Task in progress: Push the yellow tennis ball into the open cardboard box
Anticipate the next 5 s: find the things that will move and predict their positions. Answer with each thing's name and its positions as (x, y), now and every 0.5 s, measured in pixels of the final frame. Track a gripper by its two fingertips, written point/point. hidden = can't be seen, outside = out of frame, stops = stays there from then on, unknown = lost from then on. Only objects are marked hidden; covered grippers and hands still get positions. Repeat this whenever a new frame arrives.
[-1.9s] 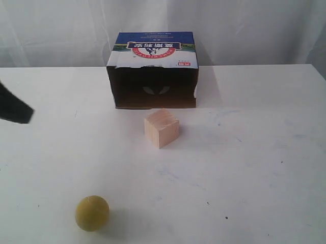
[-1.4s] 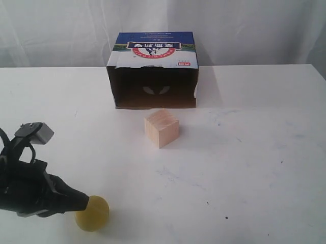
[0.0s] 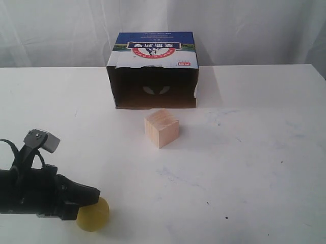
yellow tennis ball: (92, 213) (97, 205) (101, 179) (105, 152) (109, 128) (117, 110) (126, 111) (126, 111) (124, 110) (117, 111) (111, 112)
robot's left gripper: (97, 197)/(98, 198) (107, 190)/(108, 191) (113, 138)/(114, 138) (109, 160)/(110, 161) (110, 124)/(112, 125) (111, 106)/(112, 106) (131, 120)/(132, 120) (131, 120)/(132, 120) (127, 111)/(128, 112) (125, 99)/(126, 100) (101, 119)/(102, 119)

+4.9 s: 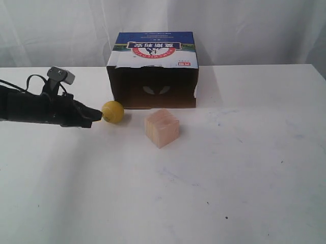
yellow tennis ball: (113, 112) (105, 111) (103, 103) (97, 101) (106, 110) (110, 118) (102, 106) (107, 106) (120, 113) (120, 109) (118, 111)
robot's left gripper: (101, 116)/(102, 117) (106, 127)/(107, 127) (80, 143)/(81, 143) (82, 74)/(83, 75) (112, 98)/(112, 98) (116, 120)/(116, 120) (97, 97)/(98, 98) (106, 97)/(107, 97) (131, 113)/(132, 113) (132, 100)/(133, 101) (135, 95)/(136, 96)

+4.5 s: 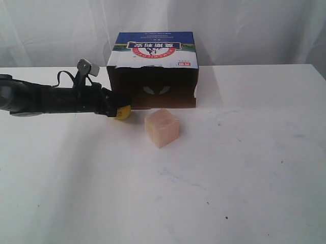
yellow tennis ball: (120, 109) (118, 111) (111, 108) (107, 106) (108, 107) (106, 106) (104, 104) (107, 107) (108, 110) (115, 111) (134, 113)
robot's left gripper: (132, 100)/(133, 101) (135, 95)/(136, 96) (108, 91)/(109, 91) (101, 106)/(102, 107) (109, 102)/(110, 103) (101, 98)/(102, 98) (105, 96)/(105, 96) (115, 110)/(116, 110) (100, 94)/(101, 94) (105, 104)/(106, 104) (123, 109)/(123, 109)

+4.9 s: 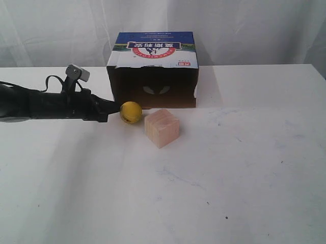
yellow tennis ball: (131, 112) (144, 114) (150, 111) (150, 107) (148, 105) (144, 101) (140, 96) (139, 86) (143, 68) (145, 70) (142, 74)
robot's left gripper: (121, 107)/(122, 108) (124, 108)/(125, 109) (133, 120)/(133, 120) (136, 123)/(137, 124) (140, 118)/(141, 118) (151, 121)/(152, 122) (153, 112)/(153, 113) (153, 105)/(154, 106) (127, 116)/(128, 117) outside outside

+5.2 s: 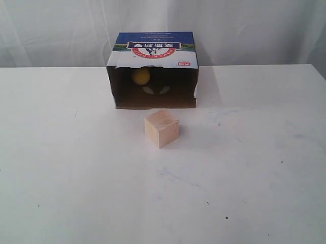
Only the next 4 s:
yellow tennis ball: (141, 76) (136, 80) (139, 84) (140, 82) (140, 81) (140, 82) (139, 82) stops

